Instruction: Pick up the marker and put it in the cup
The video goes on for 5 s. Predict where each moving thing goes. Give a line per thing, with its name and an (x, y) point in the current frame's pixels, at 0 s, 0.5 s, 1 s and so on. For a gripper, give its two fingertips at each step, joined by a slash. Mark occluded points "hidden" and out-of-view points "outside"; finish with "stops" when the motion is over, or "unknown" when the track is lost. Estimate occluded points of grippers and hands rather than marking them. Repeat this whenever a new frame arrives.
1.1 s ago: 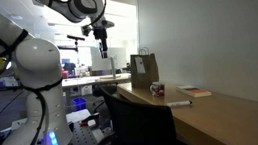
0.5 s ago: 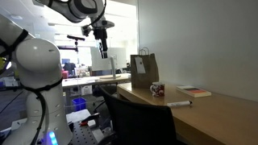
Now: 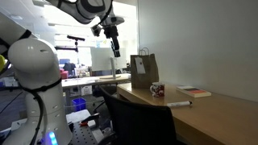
white marker with black cap: (180, 104) (180, 104) (180, 104) (180, 104) (180, 104) (180, 104) (180, 104) (180, 104) (179, 103) (178, 99) (174, 88)
gripper: (120, 56)/(117, 56) (149, 67)/(143, 65) (167, 82)/(160, 79) (176, 95)/(168, 90) (176, 99)/(168, 93) (176, 101)/(168, 95) (182, 106)/(173, 100) (189, 106)/(181, 101) (189, 106)/(186, 104) (187, 99)/(184, 98) (185, 83)/(182, 82)

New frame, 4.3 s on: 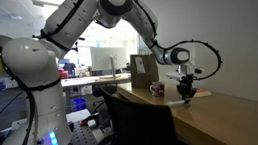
white marker with black cap: (179, 102) (175, 92) (171, 81) (167, 76) (162, 75) (163, 79) (160, 81) (159, 84) stops
gripper: (186, 103)/(184, 102) (186, 87)/(183, 86) (181, 76)/(178, 76) (170, 71)/(168, 71) (167, 70)/(164, 70) (167, 72)/(165, 72) (163, 73)/(160, 73) (163, 74)/(157, 74) (171, 74)/(159, 73) (171, 75)/(160, 74) (163, 80)/(153, 76)

